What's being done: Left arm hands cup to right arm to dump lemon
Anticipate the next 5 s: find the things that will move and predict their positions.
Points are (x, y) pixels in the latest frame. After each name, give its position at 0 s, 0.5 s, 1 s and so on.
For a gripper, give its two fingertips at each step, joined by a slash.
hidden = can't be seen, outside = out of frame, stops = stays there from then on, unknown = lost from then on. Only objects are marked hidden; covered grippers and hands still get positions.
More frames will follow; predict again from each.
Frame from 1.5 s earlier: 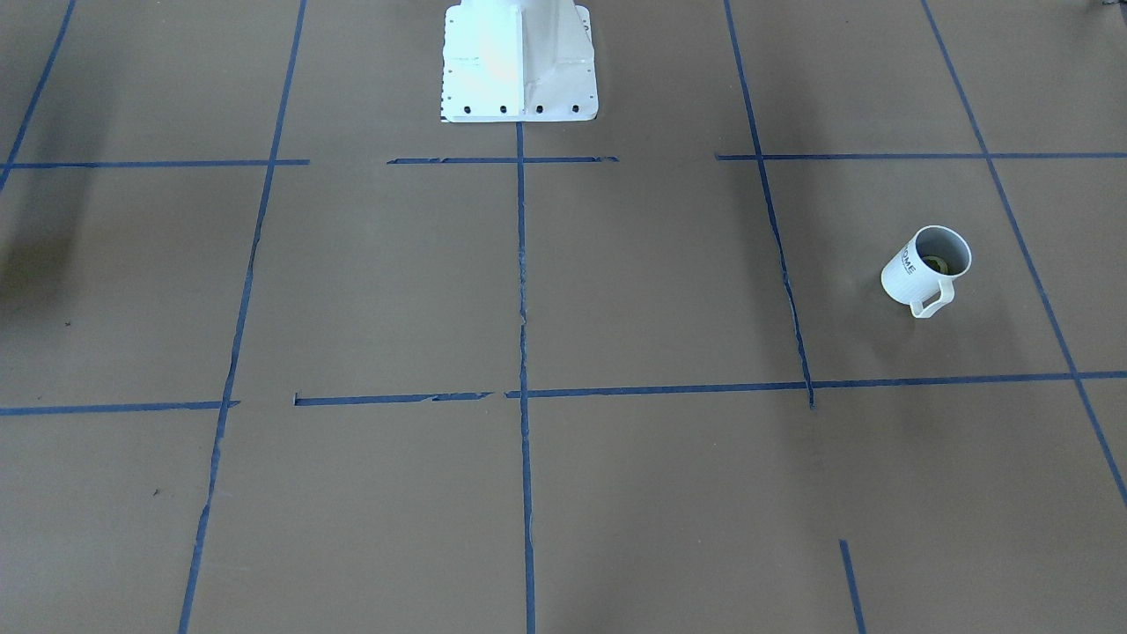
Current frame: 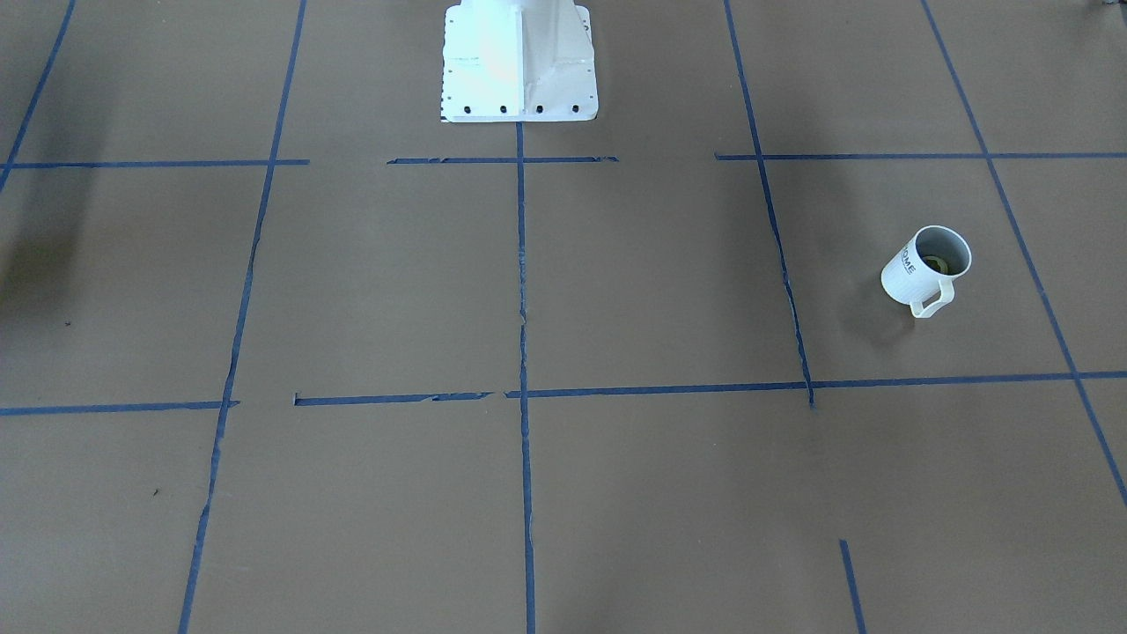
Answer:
white mug: (924, 269) (924, 269) (924, 269) (922, 268) (916, 265) (910, 262) (902, 248) (825, 245) (742, 244) (665, 243) (628, 241)
lemon slice: (933, 266) (933, 266) (933, 266) (930, 264) (925, 262) (919, 259) (913, 243) (834, 240) (748, 239) (669, 237) (630, 236)
robot's left gripper: outside outside/(1068, 211) (1044, 254)/(981, 250) (1012, 266)/(952, 263) (986, 267)/(953, 265) (947, 257)/(945, 257) (945, 239)/(942, 239) (907, 231)/(904, 232) (786, 217)/(784, 218) (690, 225)/(688, 226) (641, 234)/(639, 236)
robot's right gripper: outside outside outside outside outside outside outside outside (23, 272)/outside (258, 284)/(198, 342) (430, 233)/(386, 291)

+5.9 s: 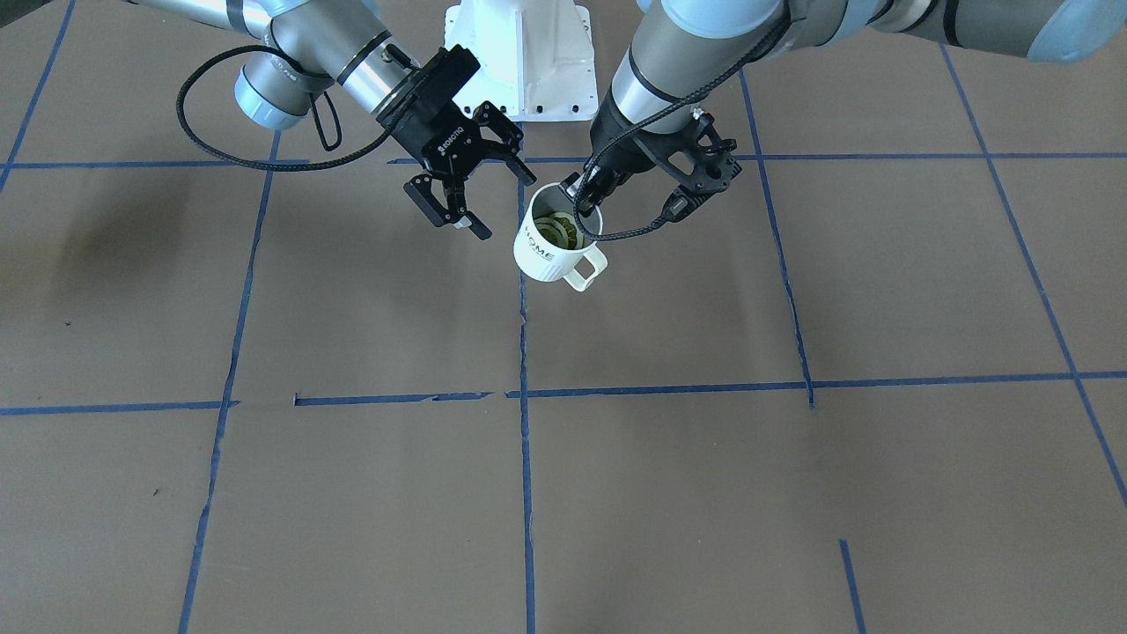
white mug: (558, 238) (541, 223) (524, 209) (515, 203) (509, 199) (507, 201) (505, 201) (437, 232) (332, 282) (137, 235) hidden
lemon slice: (557, 232) (539, 220) (523, 207) (514, 199) (509, 194) (507, 195) (505, 197) (436, 230) (330, 282) (146, 235) hidden
robot's left gripper: (586, 208)/(584, 209) (570, 194)/(568, 196) (552, 182)/(550, 183) (539, 173)/(537, 174) (537, 169)/(534, 170) (538, 163)/(527, 168) (598, 151)/(541, 173) (681, 203)/(621, 216) (736, 226)/(670, 224) (747, 238)/(681, 235) (740, 236)/(674, 238)
robot's right gripper: (531, 181)/(489, 233) (534, 179)/(489, 231) (534, 179)/(490, 231) (534, 182)/(489, 232) (533, 184)/(489, 233) (532, 187)/(491, 233) (528, 190)/(488, 235) (501, 212)/(456, 255) (361, 280)/(301, 314) (178, 236)/(110, 264) (10, 220)/outside

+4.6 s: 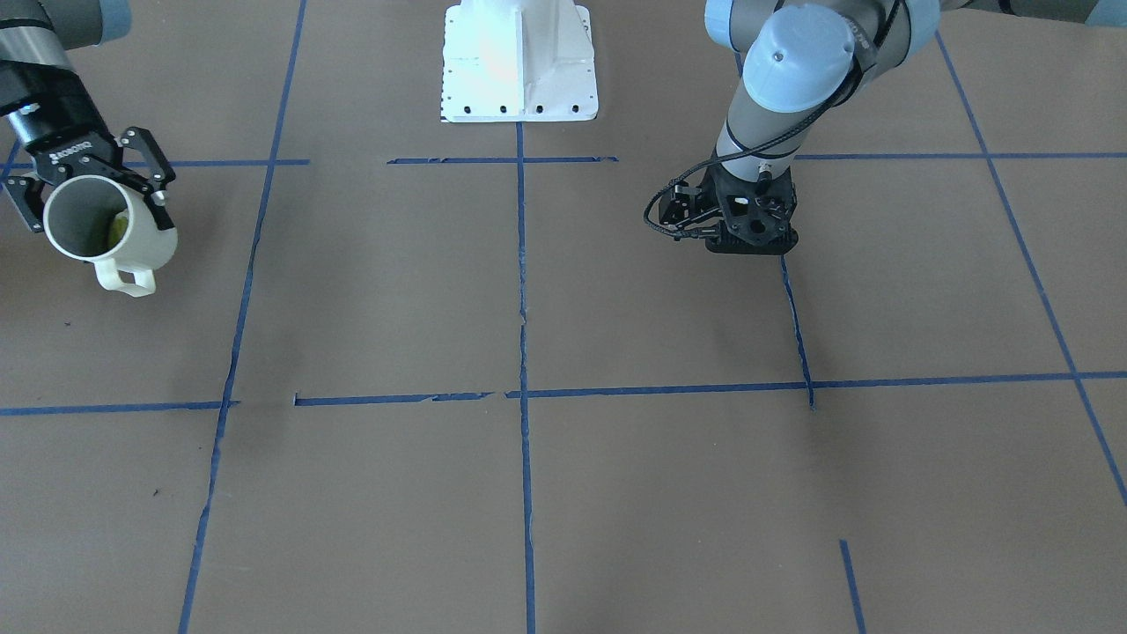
robot's left gripper: (747, 238)/(680, 236) (739, 235)/(673, 238) (732, 231)/(666, 234) (727, 228)/(661, 230) stops
robot's right gripper: (157, 231)/(90, 261) outside outside outside outside outside outside outside outside outside outside

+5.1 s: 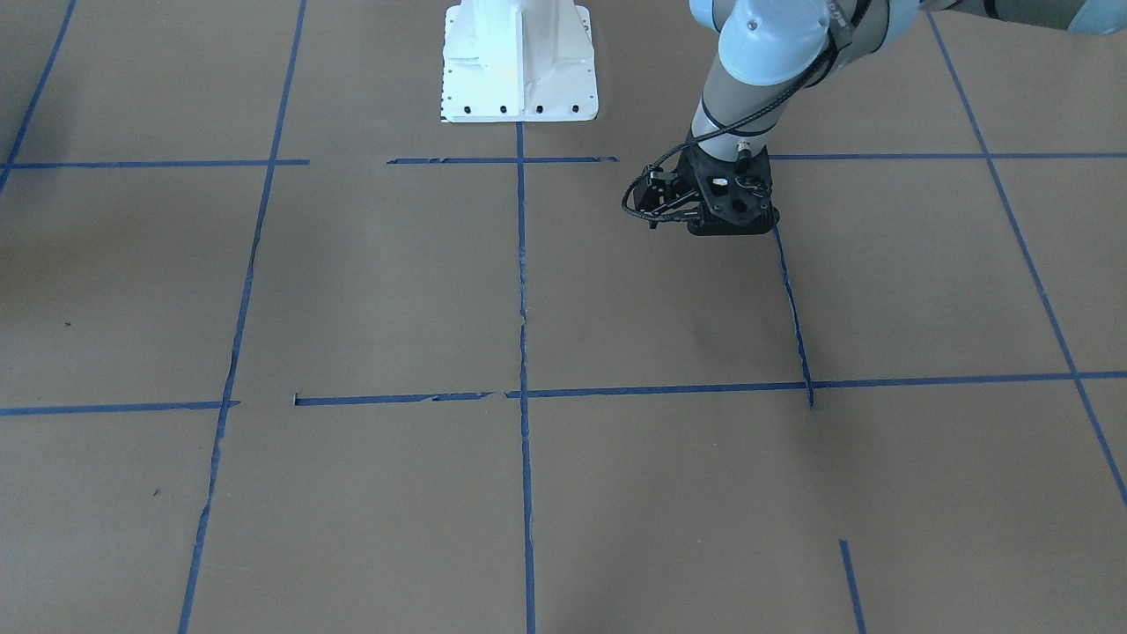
white mug: hidden hidden hidden hidden hidden (150, 305) (291, 313) (408, 297) (481, 265) (487, 262) (491, 261)
robot's left gripper: (722, 222)/(655, 223) (721, 222)/(655, 223) (720, 220)/(654, 220) (722, 219)/(656, 219) (723, 220)/(657, 221) (720, 220)/(653, 220) (705, 218)/(637, 222) (655, 211)/(585, 221) (602, 208)/(535, 225) (577, 210)/(514, 230) (564, 215)/(505, 234)
robot's right gripper: outside outside outside outside outside (138, 289)/(71, 329) (335, 318)/(279, 361) (474, 286)/(424, 322) (513, 261)/(463, 295) (521, 256)/(471, 290) (523, 254)/(473, 289)

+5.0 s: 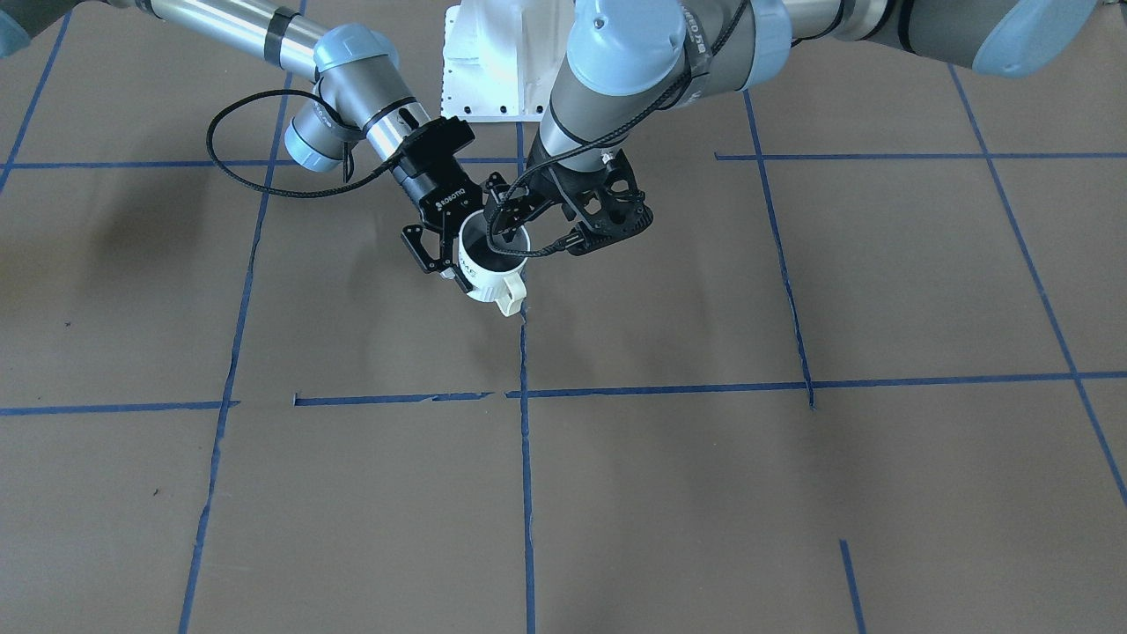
white mug: (491, 261) (491, 261) (491, 261) (491, 261) (491, 261) (491, 261) (491, 261) (492, 262) (494, 263) (498, 266) (558, 283)
robot's left gripper: (565, 214)/(506, 233) (550, 224)/(507, 241) (537, 239)/(500, 254) (529, 244)/(504, 253) (529, 243)/(505, 253) (527, 241)/(504, 250) (516, 242)/(512, 244) (513, 241)/(511, 242) (520, 244)/(517, 245) (523, 246)/(520, 247) (544, 267)/(541, 268)

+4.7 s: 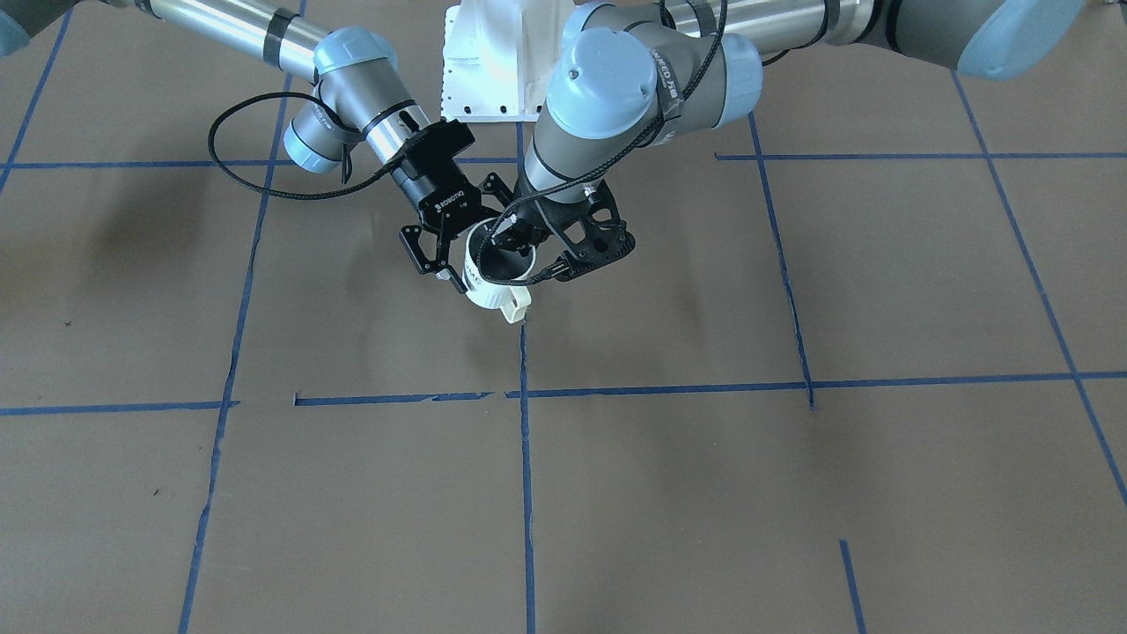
white mug: (500, 268) (597, 293) (695, 319) (785, 332) (854, 304) (922, 276) (954, 265) (944, 273) (935, 282) (930, 282) (924, 282)
robot's left gripper: (526, 250)/(523, 251) (564, 283)/(561, 285) (671, 320)/(668, 321) (834, 315)/(830, 316) (949, 283)/(945, 283) (999, 255)/(996, 256) (990, 245)/(987, 246) (987, 266)/(985, 266) (969, 271)/(966, 271) (964, 269)/(950, 270) (1006, 266)/(948, 264)
robot's right gripper: (521, 253)/(467, 290) (521, 253)/(466, 290) (522, 253)/(467, 290) (512, 266)/(455, 303) (474, 315)/(413, 349) (360, 329)/(288, 360) (221, 306)/(137, 339) (159, 287)/(74, 316) (147, 281)/(62, 309) (145, 279)/(61, 308) (112, 281)/(25, 308)

